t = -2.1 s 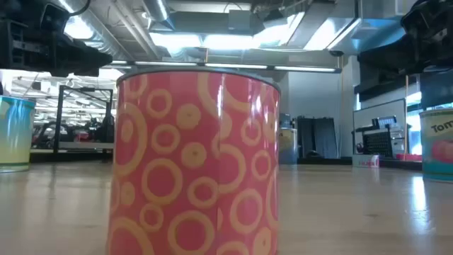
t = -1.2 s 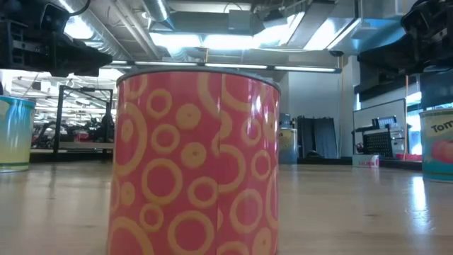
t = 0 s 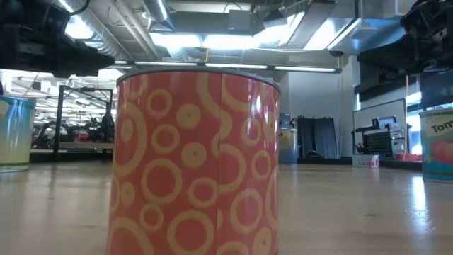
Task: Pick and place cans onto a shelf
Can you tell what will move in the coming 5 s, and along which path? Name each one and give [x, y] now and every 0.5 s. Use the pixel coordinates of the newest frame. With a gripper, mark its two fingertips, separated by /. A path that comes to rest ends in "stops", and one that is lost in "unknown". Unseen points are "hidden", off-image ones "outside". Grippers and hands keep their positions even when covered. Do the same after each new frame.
robot's left gripper: [114, 61]/[114, 61] [121, 62]/[121, 62] [115, 20]/[115, 20] [115, 17]/[115, 17] [88, 9]/[88, 9] [69, 1]/[69, 1] [59, 12]/[60, 11] [29, 41]/[33, 37] [30, 87]/[34, 83] [20, 96]/[24, 93] [5, 113]/[9, 112]
robot's right gripper: [359, 59]/[357, 61] [357, 59]/[355, 61] [364, 31]/[362, 34] [371, 2]/[369, 5] outside outside stops

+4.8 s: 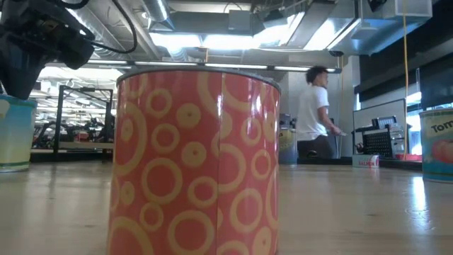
blue and yellow can: [10, 134] [10, 139] [23, 147] [44, 147] [66, 148] [87, 148] [104, 149] [105, 149] [88, 148] [63, 147] [41, 147]
robot's left gripper: [12, 105]/[16, 103] outside outside/[1, 108] [27, 111]/[30, 109] [71, 66]/[74, 63] [39, 69]/[43, 68] [41, 69]/[46, 69] [43, 69]/[46, 69] [38, 69]/[42, 69] [30, 102]/[34, 102] [40, 106]/[45, 105]
robot's right gripper: outside outside outside outside [286, 2]/[286, 4] [231, 16]/[231, 18] [220, 38]/[221, 39] [189, 83]/[189, 81] [165, 77]/[166, 76] [163, 72]/[163, 70] [163, 71]/[163, 70]

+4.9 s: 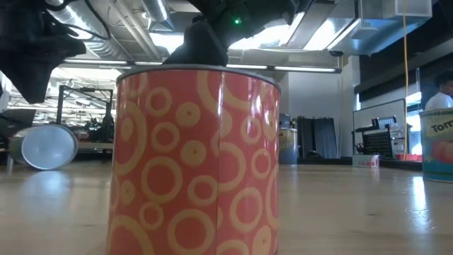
blue and yellow can: [44, 147] [32, 147] [16, 147] [5, 146] [1, 145] hidden hidden hidden hidden hidden hidden
robot's left gripper: [35, 104]/[40, 103] [38, 116]/[43, 116] [27, 132]/[31, 134] [51, 124]/[55, 124] [55, 71]/[57, 68] outside outside stops
robot's right gripper: [163, 71]/[163, 70] [163, 72]/[164, 70] [163, 72]/[164, 70] [158, 69]/[160, 69] [132, 45]/[134, 48] [31, 37]/[37, 43] outside outside outside outside outside

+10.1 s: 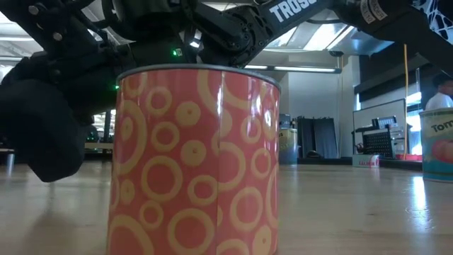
robot's left gripper: outside outside outside outside outside outside outside [21, 82]/[25, 79] [84, 83]/[86, 82] [84, 99]/[89, 98] [101, 120]/[106, 117]
robot's right gripper: outside outside [12, 100]/[12, 100] [92, 50]/[92, 50] [136, 35]/[136, 35] [135, 38]/[135, 38] [149, 55]/[150, 56] [200, 91]/[200, 91] [211, 107]/[211, 107] [210, 106]/[210, 106] [216, 107]/[216, 107]

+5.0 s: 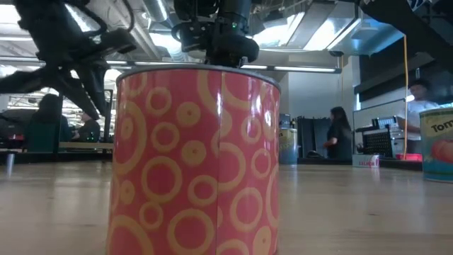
robot's left gripper: [101, 120]/[106, 117] [113, 131]/[117, 127] [116, 129]/[120, 125] [119, 129]/[123, 125] [120, 129]/[124, 125] [121, 130]/[125, 127] [124, 133]/[128, 129] stops
robot's right gripper: [216, 107]/[216, 107] [208, 106]/[208, 106] [204, 132]/[203, 132] [191, 137]/[191, 137] [185, 134]/[185, 134] [177, 131]/[177, 131] [173, 129]/[173, 129] [169, 126]/[169, 126] [193, 134]/[193, 134] [184, 151]/[184, 150] [177, 149]/[177, 149]

